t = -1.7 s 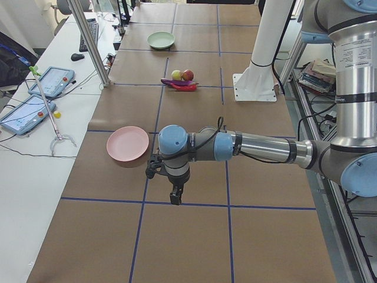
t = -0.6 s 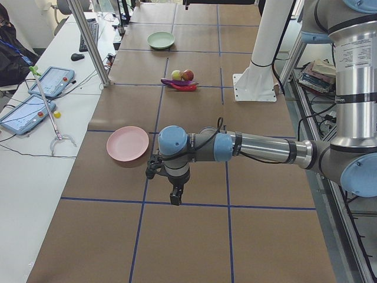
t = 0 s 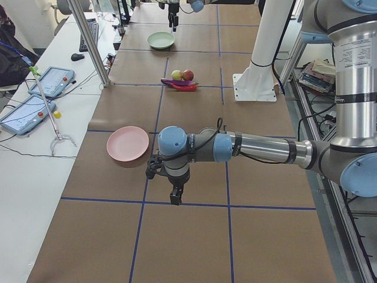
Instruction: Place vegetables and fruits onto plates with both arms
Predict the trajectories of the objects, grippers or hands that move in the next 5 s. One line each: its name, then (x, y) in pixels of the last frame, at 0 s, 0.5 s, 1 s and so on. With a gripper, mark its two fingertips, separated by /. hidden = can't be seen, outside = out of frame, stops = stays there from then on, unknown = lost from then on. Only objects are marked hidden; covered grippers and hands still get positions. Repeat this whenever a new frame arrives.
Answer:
yellow-green peach: (177, 75) (177, 75) (177, 75) (175, 74) (173, 70) (164, 49) (160, 37) (163, 37) (165, 36) stops
robot's right gripper: (175, 38)/(172, 34) (170, 61)/(169, 55) (172, 75)/(171, 67) (177, 80)/(175, 72) (175, 77)/(174, 71) (164, 59)/(162, 53) (164, 36)/(161, 32) (168, 33)/(165, 28) (167, 34)/(164, 28) (171, 51)/(170, 45) (182, 72)/(184, 65)

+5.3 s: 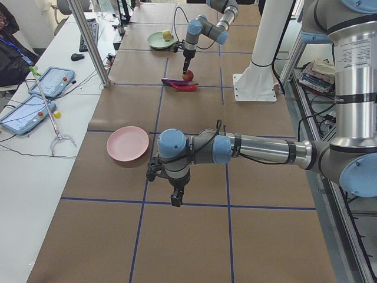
red pomegranate: (188, 75) (188, 75) (188, 75) (187, 75) (181, 69) (173, 59) (165, 49) (164, 45) (163, 40) stops
robot's left gripper: (180, 203)/(185, 183) (180, 203)/(185, 183) (180, 203)/(185, 183) (180, 203)/(186, 183) (180, 203)/(186, 183) (180, 203)/(186, 183) (180, 203)/(186, 183) (181, 204)/(186, 183) (180, 204)/(186, 183) (175, 197)/(182, 177) (154, 176)/(165, 159)
robot's right gripper: (185, 75)/(187, 68) (189, 78)/(191, 70) (189, 80)/(191, 72) (188, 80)/(190, 72) (187, 80)/(189, 73) (178, 69)/(179, 63) (166, 48)/(165, 41) (164, 41)/(162, 35) (164, 40)/(161, 34) (161, 25)/(160, 20) (173, 10)/(171, 5)

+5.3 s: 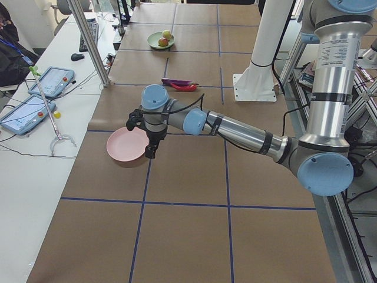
purple eggplant: (178, 83) (178, 83) (178, 83) (178, 83) (178, 83) (178, 83) (163, 89) (148, 96) (141, 110) (135, 124) (128, 137)
robot's left gripper: (153, 160)/(162, 143) (167, 122)/(173, 108) (186, 96)/(187, 84) (189, 85)/(189, 75) (189, 85)/(188, 78) (187, 85)/(187, 82) (177, 81)/(177, 78) (155, 102)/(155, 99) (141, 130)/(142, 127) (137, 134)/(140, 125) (147, 113)/(148, 101)

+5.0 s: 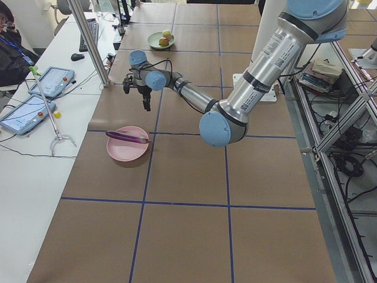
red chili pepper: (184, 88) (184, 88) (184, 88) (184, 88) (184, 87) (183, 87) (168, 100) (147, 118) (131, 132) stops
robot's left gripper: (147, 113)/(148, 101) (175, 96)/(174, 86) (189, 92)/(189, 83) (193, 91)/(192, 86) (193, 91)/(193, 87) (192, 90)/(192, 87) (171, 98)/(171, 95) (143, 125)/(144, 122) (139, 134)/(141, 128) (135, 138)/(140, 126) (131, 161)/(139, 145)

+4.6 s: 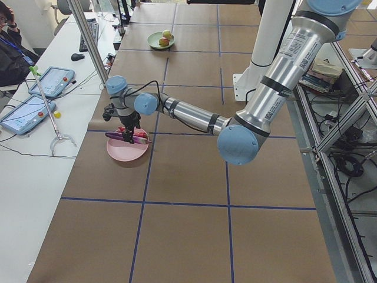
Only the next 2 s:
robot's left gripper: (134, 141)/(139, 128) (132, 163)/(140, 147) (159, 196)/(166, 175) (171, 212)/(178, 190) (173, 216)/(179, 194)

